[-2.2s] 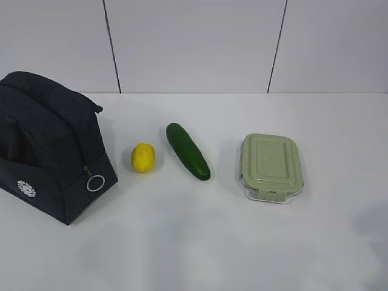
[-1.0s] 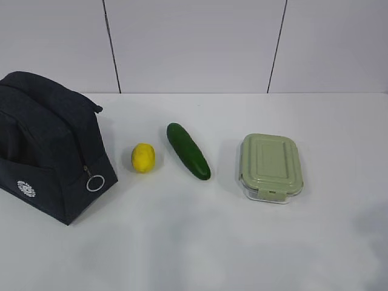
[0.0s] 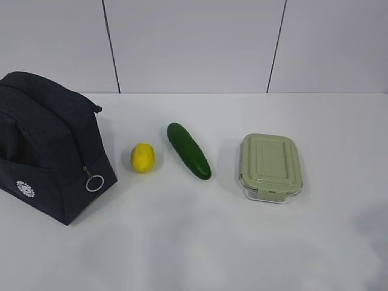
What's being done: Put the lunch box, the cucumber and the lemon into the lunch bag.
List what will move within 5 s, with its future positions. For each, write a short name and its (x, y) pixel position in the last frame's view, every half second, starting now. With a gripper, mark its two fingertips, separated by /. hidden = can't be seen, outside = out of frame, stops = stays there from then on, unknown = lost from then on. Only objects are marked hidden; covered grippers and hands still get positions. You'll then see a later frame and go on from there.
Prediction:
robot's right gripper: outside outside outside outside outside outside outside (279, 1)/(306, 6) (319, 49)/(335, 61) (297, 124)/(308, 135) (317, 139)/(326, 153)

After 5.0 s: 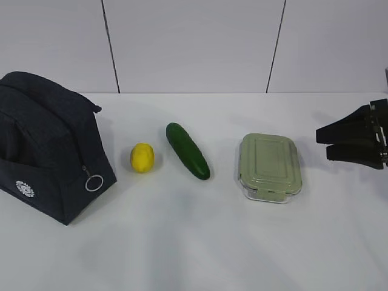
robot's right gripper: (317, 139)/(326, 153) (324, 164)/(331, 181) (323, 160)/(331, 177) (318, 149)/(327, 170) (307, 161)/(316, 182) (307, 158)/(315, 179) (295, 153)/(303, 173) (290, 157)/(299, 176) (283, 160)/(292, 179) stops

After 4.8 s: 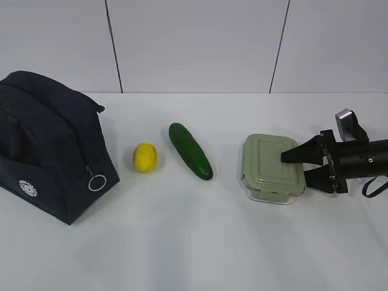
green-lidded lunch box: (271, 167) (271, 167) (270, 166) (269, 165) (269, 164) (271, 161) (276, 153) (278, 141) (271, 139) stops
robot's right gripper: (283, 161)/(291, 179) (283, 161)/(291, 178) (283, 162)/(290, 176) (283, 161)/(290, 175) (284, 161)/(289, 175) (284, 160)/(290, 174) (288, 157)/(295, 171) (291, 135)/(299, 149) (282, 132)/(290, 145) (283, 136)/(292, 148) (283, 132)/(291, 145)

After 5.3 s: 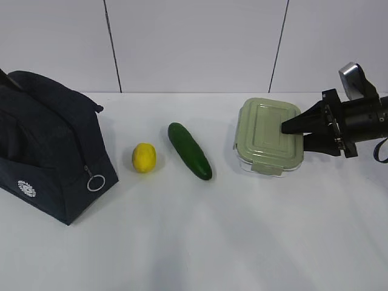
navy lunch bag: (51, 147) (51, 147) (51, 147) (52, 153) (44, 153) (32, 150) (35, 159) (41, 160) (52, 165) (67, 172) (80, 174)
green-lidded lunch box: (269, 136) (269, 136) (268, 135) (268, 134) (265, 128) (252, 120) (226, 113) (195, 88) (174, 81) (156, 84) (136, 94)
robot's left gripper: outside/(16, 87) outside/(21, 89) (0, 122)/(21, 99) (8, 118)/(9, 116) outside outside outside (5, 115)/(5, 115) (11, 110)/(11, 110) (52, 125)/(52, 125) (70, 123)/(70, 123)
robot's right gripper: (282, 131)/(290, 144) (282, 131)/(290, 144) (282, 129)/(290, 142) (282, 128)/(290, 141) (282, 128)/(290, 141) (265, 112)/(274, 127) (249, 108)/(258, 123) (217, 79)/(228, 96) (187, 74)/(200, 92) (175, 71)/(189, 90) (156, 79)/(171, 98)

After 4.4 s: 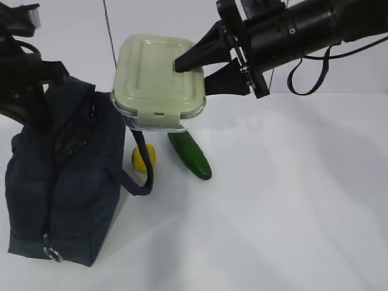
navy lunch bag: (65, 172) (79, 174) (78, 184) (79, 185) (82, 180) (85, 175) (88, 170) (101, 181) (138, 197) (113, 188) (90, 181)
green-lidded lunch box: (159, 83) (138, 93) (133, 118) (138, 135) (135, 136) (129, 135) (123, 133) (124, 150) (143, 196) (115, 195) (98, 188)
robot's left gripper: (48, 125)/(48, 125) (68, 123)/(68, 123) (74, 129)/(74, 129) (95, 127)/(95, 127) (117, 116)/(117, 116) (125, 115)/(125, 115) (125, 117)/(125, 117) (126, 116)/(126, 116) (119, 125)/(119, 125) (87, 117)/(87, 117) (59, 107)/(59, 107)
robot's right gripper: (177, 70)/(190, 90) (157, 79)/(172, 98) (150, 106)/(165, 123) (152, 124)/(167, 140) (143, 132)/(158, 145) (128, 120)/(142, 130) (127, 117)/(141, 128) (127, 118)/(142, 130) (125, 114)/(139, 126) (133, 99)/(149, 107) (142, 106)/(159, 112)

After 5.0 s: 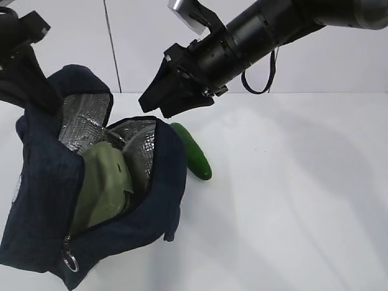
navy lunch bag: (89, 181) (58, 160) (64, 136) (59, 142) (60, 141) (60, 141) (60, 142) stops
green-lidded lunch box: (97, 188) (58, 170) (69, 152) (59, 156) (60, 155) (61, 155) (60, 156) stops
green cucumber: (189, 152) (189, 152) (189, 152) (189, 152) (189, 152) (189, 152) (189, 152) (189, 152) (188, 152) (187, 152) (180, 104)
robot's left gripper: (57, 106)/(57, 106) (17, 90)/(17, 90) (8, 64)/(8, 64) (9, 62)/(9, 62) (9, 62)/(9, 61) (8, 62)/(8, 62) (7, 64)/(7, 64) (6, 64)/(6, 64) (7, 63)/(7, 63) (7, 63)/(7, 63) (5, 66)/(5, 66)
robot's right gripper: (143, 107)/(160, 113) (163, 109)/(179, 114) (191, 111)/(208, 108) (185, 114)/(205, 108) (184, 128)/(203, 122) (180, 140)/(201, 135) (176, 152)/(197, 148) (176, 152)/(197, 148) (178, 153)/(195, 149) (181, 153)/(193, 150) (177, 130)/(190, 128)

